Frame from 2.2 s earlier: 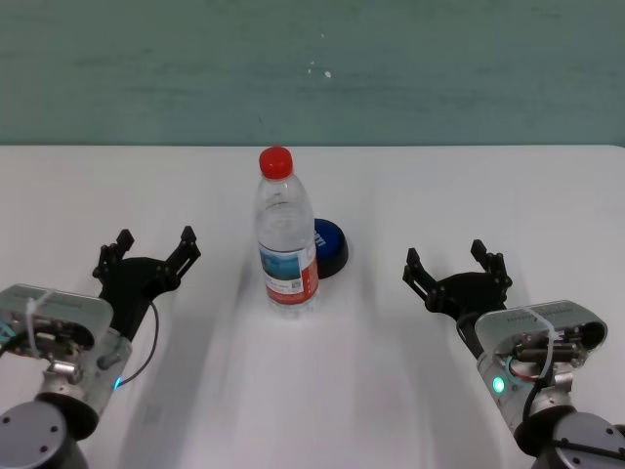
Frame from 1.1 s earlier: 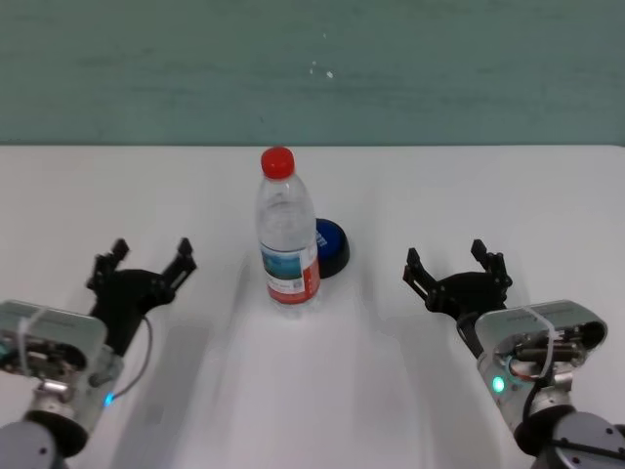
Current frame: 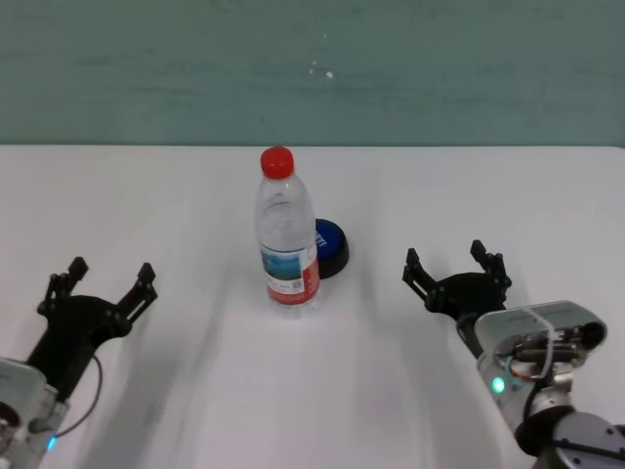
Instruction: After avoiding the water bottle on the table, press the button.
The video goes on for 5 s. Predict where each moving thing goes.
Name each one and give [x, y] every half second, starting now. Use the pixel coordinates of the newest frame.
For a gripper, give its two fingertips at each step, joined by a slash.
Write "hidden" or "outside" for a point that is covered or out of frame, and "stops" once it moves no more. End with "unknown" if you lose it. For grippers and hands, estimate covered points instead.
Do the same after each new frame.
robot's left gripper: [64, 246]/[132, 262] [50, 267]/[119, 286] [33, 276]/[101, 297] [37, 269]/[102, 292] [69, 270]/[132, 298] [105, 264]/[165, 294] [137, 259]/[195, 290] [157, 255]/[214, 287] [167, 250]/[222, 281] [172, 249]/[228, 281] [158, 253]/[216, 285]

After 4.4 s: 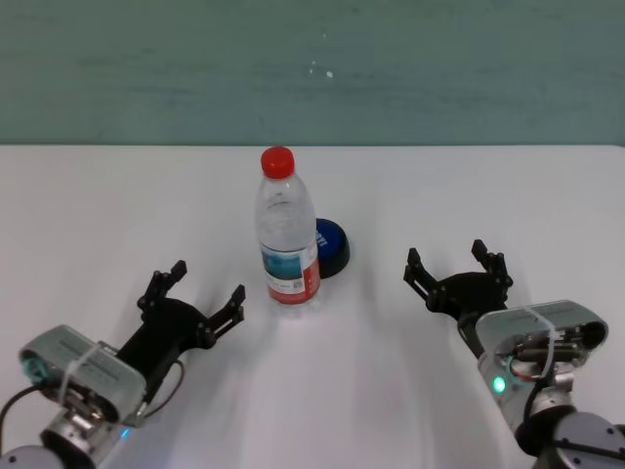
robot's left gripper: [172, 249]/[228, 281] [164, 252]/[220, 284] [126, 255]/[186, 287] [91, 250]/[151, 285] [60, 235]/[120, 268] [57, 215]/[115, 247] [67, 192]/[123, 223] [92, 169]/[147, 199] [118, 155]/[171, 183] [148, 153]/[200, 181] [169, 154]/[220, 183]

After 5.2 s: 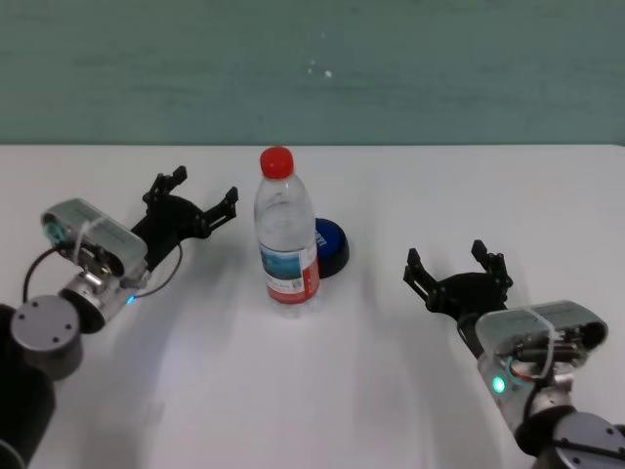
robot's left gripper: [175, 155]/[225, 185] [192, 165]/[240, 196] [201, 174]/[248, 206] [195, 173]/[243, 204] [162, 169]/[213, 197] [138, 183]/[194, 210] [143, 214]/[202, 242] [143, 241]/[205, 269] [140, 270]/[204, 297] [141, 285]/[205, 314] [132, 281]/[196, 310]

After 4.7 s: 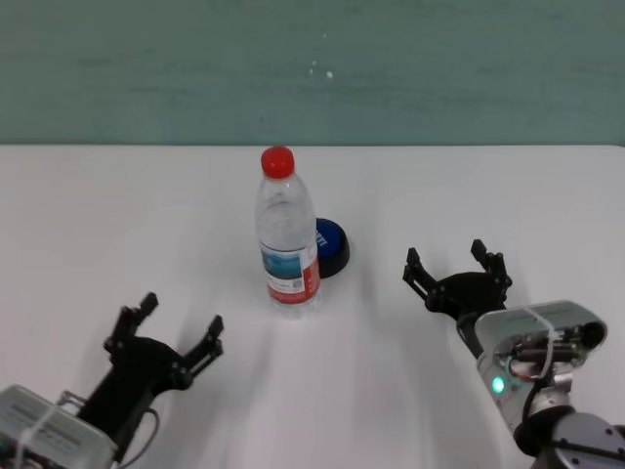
robot's left gripper: [140, 284]/[203, 314] [128, 281]/[191, 309] stops
robot's right gripper: [410, 245]/[471, 237] [410, 245]/[471, 237] [410, 245]/[471, 237] [410, 245]/[471, 237] [409, 243]/[470, 233] [416, 243]/[475, 227] [423, 242]/[476, 220] [426, 231]/[472, 207] [419, 210]/[460, 186] [399, 209]/[438, 184] [383, 228]/[418, 200]

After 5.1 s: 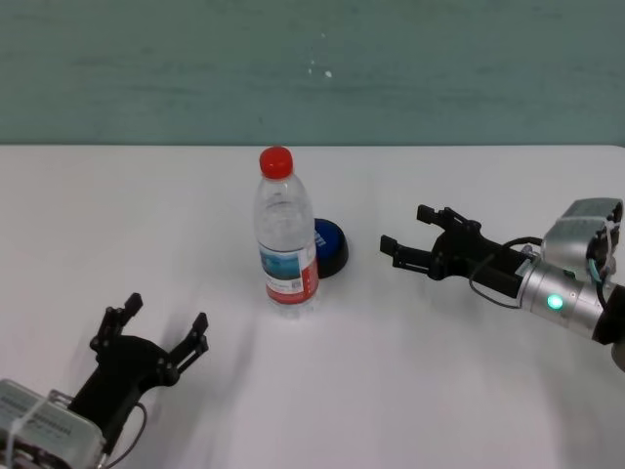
robot's right gripper: [381, 230]/[417, 202] [379, 234]/[414, 205] [384, 229]/[419, 199] [389, 218]/[421, 186] [380, 205]/[409, 173] [368, 196]/[394, 163] [349, 194]/[375, 161] [330, 197]/[355, 164] [319, 200]/[344, 168] [314, 209]/[339, 177] [315, 218]/[340, 187]

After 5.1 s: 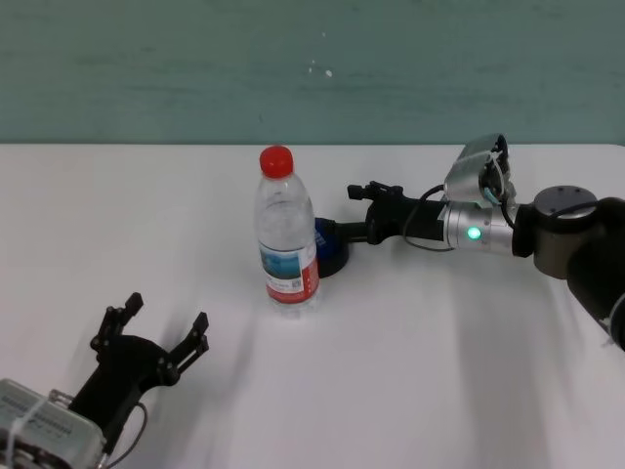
robot's right gripper: [316, 220]/[341, 188] [319, 224]/[345, 193] [320, 226]/[346, 195] [322, 226]/[348, 196] [323, 230]/[349, 200] [323, 221]/[350, 190] [327, 205]/[355, 172] [333, 192]/[365, 158] [345, 181]/[382, 146] [357, 193]/[400, 159] [373, 214]/[421, 184]

